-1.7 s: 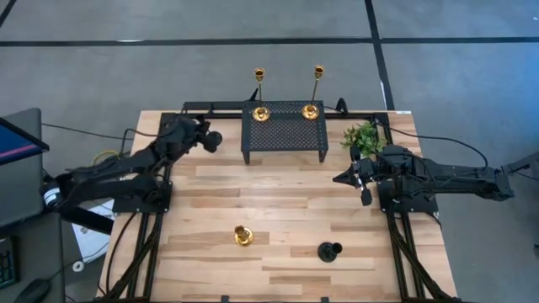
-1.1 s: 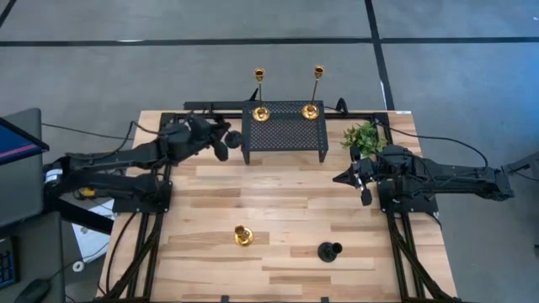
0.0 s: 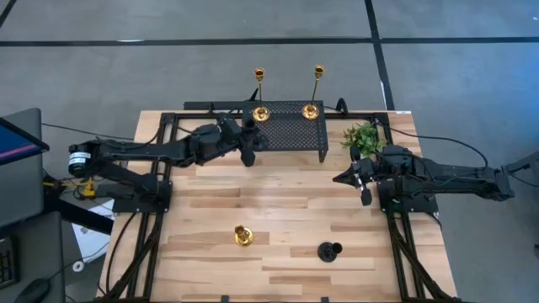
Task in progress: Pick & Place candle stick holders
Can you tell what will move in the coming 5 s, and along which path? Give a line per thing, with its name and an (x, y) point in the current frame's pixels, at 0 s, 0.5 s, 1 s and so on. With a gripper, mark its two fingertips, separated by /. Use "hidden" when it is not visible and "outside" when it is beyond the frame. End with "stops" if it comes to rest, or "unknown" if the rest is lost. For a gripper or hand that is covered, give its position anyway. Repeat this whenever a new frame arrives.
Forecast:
black candlestick holder: (256, 135) (256, 131) (257, 127) stops
robot's left gripper: (258, 129)/(258, 129) (263, 128)/(263, 128) (265, 120)/(265, 121) (259, 117)/(259, 117) (258, 118)/(258, 118) (259, 119)/(260, 119) (261, 119)/(261, 120) (258, 116)/(261, 119) (256, 113)/(262, 120) (254, 111)/(264, 122) (245, 120)/(254, 132)

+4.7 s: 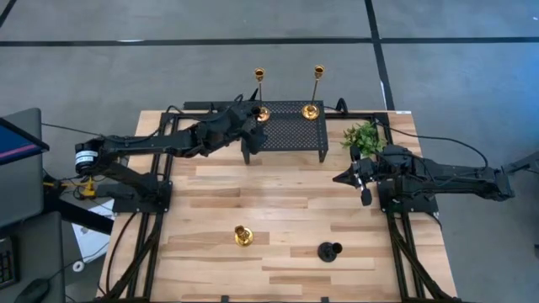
robot's left gripper: (253, 113)/(263, 124) (241, 131)/(248, 145) (239, 164)/(239, 174) (231, 177)/(231, 177) (216, 187)/(216, 187) (213, 207)/(213, 208) (215, 211)/(215, 211) (218, 216)/(218, 216) (224, 213)/(221, 218) (236, 214)/(228, 225) (245, 230)/(236, 239)

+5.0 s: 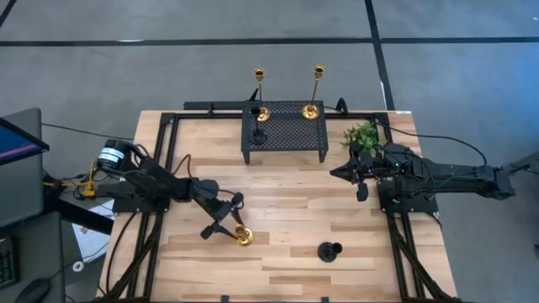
short gold candlestick holder: (243, 236) (243, 236) (243, 235) (252, 221) (263, 203) (274, 185) stops
robot's left gripper: (245, 230)/(236, 239) (248, 234)/(243, 240) (246, 235)/(246, 236) (254, 225)/(253, 226) (273, 200)/(273, 200) (277, 181)/(277, 182) stops
robot's right gripper: (330, 173)/(330, 173) (330, 173)/(330, 173) (330, 173)/(330, 173) (330, 174)/(330, 174) (331, 179)/(331, 179) (326, 178)/(326, 178) (307, 179)/(306, 174) (288, 187)/(286, 177) (276, 193)/(274, 185) (274, 189)/(273, 187) (273, 188)/(273, 188)

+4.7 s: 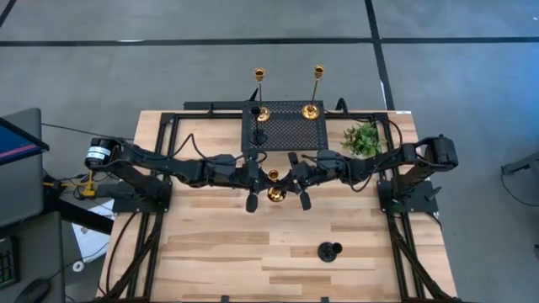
short gold candlestick holder: (275, 187) (275, 186) (275, 186) (281, 180) (288, 172) (287, 150) (287, 132) (287, 126) stops
robot's left gripper: (279, 181)/(279, 182) (279, 181)/(279, 182) (279, 180)/(279, 183) (279, 178)/(279, 184) (264, 170)/(264, 179) (255, 186)/(255, 188) stops
robot's right gripper: (273, 188)/(273, 188) (273, 188)/(273, 188) (273, 188)/(273, 188) (275, 187)/(275, 187) (287, 175)/(287, 175) (287, 147)/(287, 147) (283, 132)/(283, 132) (287, 126)/(287, 126) stops

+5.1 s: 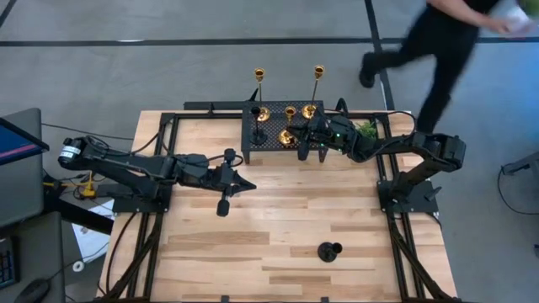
robot's left gripper: (255, 186)/(255, 186) (255, 186)/(255, 186) (255, 186)/(255, 187) (254, 188)/(254, 188) (254, 188)/(254, 188) (254, 188)/(254, 188) (254, 188)/(254, 188) (254, 188)/(254, 188) (267, 181)/(267, 181) (277, 159)/(277, 159) (282, 138)/(282, 138)
robot's right gripper: (286, 128)/(286, 128) (287, 127)/(287, 127) (279, 129)/(279, 129) (279, 128)/(279, 128) (279, 128)/(279, 128) (282, 131)/(283, 129) (283, 131)/(285, 126) (302, 142)/(303, 141) (316, 160)/(316, 160) (324, 165)/(324, 165) (327, 163)/(327, 163)

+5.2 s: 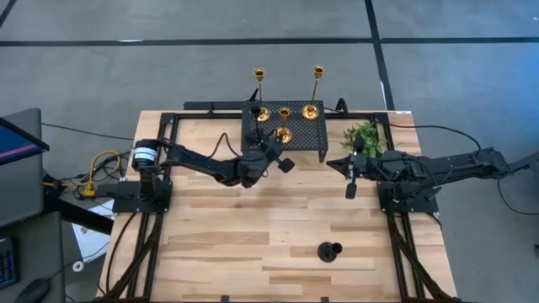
robot's left gripper: (282, 135)/(282, 135) (276, 127)/(276, 127) (280, 125)/(280, 125) (284, 126)/(284, 126) (284, 131)/(284, 131) (277, 122)/(277, 122) (282, 122)/(282, 122) (284, 123)/(284, 123) (280, 122)/(280, 122) (280, 129)/(280, 129) (276, 146)/(276, 146)

